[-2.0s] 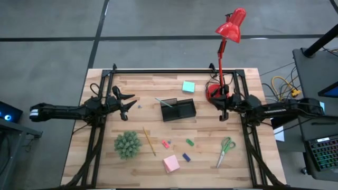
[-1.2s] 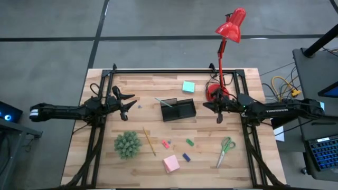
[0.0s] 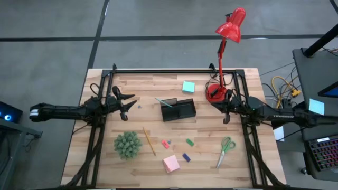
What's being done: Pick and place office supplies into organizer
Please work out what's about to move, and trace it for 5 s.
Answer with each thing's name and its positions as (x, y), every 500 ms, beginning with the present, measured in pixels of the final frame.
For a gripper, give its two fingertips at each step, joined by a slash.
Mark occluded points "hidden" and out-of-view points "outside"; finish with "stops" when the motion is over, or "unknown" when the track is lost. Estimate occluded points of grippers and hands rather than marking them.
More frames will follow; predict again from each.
robot's left gripper: (136, 97)/(138, 101) (137, 98)/(138, 102) (138, 97)/(139, 102) (146, 103)/(146, 108) (154, 108)/(153, 113) (159, 121)/(156, 125) (159, 133)/(155, 137) (160, 138)/(156, 141) (161, 142)/(157, 146) (157, 148)/(153, 151) (156, 148)/(152, 151)

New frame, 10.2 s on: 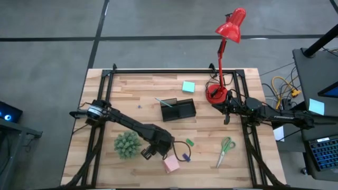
robot's left gripper: (161, 149)/(156, 153) (160, 149)/(156, 153) (159, 150)/(156, 152) (157, 151)/(157, 151) (158, 150)/(158, 150) (159, 149)/(159, 149) (159, 148)/(159, 148) (160, 146)/(158, 149) (155, 139)/(150, 144) (154, 139)/(152, 141) (153, 140)/(152, 140)

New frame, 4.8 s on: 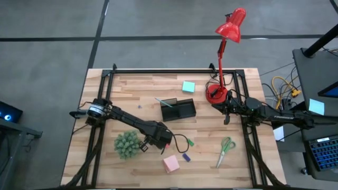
robot's left gripper: (153, 140)/(152, 140) (153, 140)/(153, 140) (154, 139)/(154, 139) (155, 137)/(155, 137) (157, 137)/(157, 137) (159, 131)/(158, 131) (163, 130)/(160, 133) (164, 131)/(161, 134) (162, 128)/(158, 131) (160, 126)/(156, 128) (159, 128)/(159, 128)

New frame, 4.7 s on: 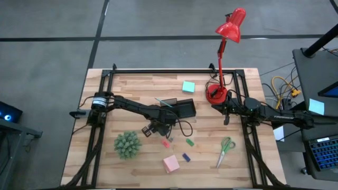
yellow pencil: hidden hidden hidden hidden (163, 131) (169, 134) (173, 128) (176, 120) (178, 111) (179, 101) (178, 96)
robot's left gripper: (160, 127)/(157, 129) (159, 128)/(159, 128) (159, 128)/(159, 128) (159, 127)/(159, 127) (160, 128)/(160, 128) (166, 131)/(166, 131) (170, 130)/(170, 130) (175, 121)/(175, 122) (178, 109)/(177, 109) (179, 99)/(179, 99) (179, 95)/(179, 95)

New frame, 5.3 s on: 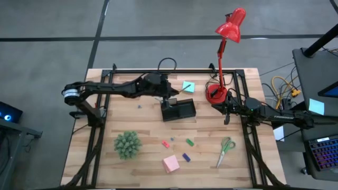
yellow pencil: (177, 93) (175, 94) (174, 95) (175, 97) (175, 98) (174, 99) (174, 100) (173, 101) (173, 101) (174, 102) (174, 104)
robot's left gripper: (178, 92)/(178, 92) (175, 92)/(175, 92) (173, 94)/(173, 94) (175, 96)/(175, 96) (175, 97)/(175, 97) (175, 99)/(175, 99) (174, 100)/(174, 100) stops

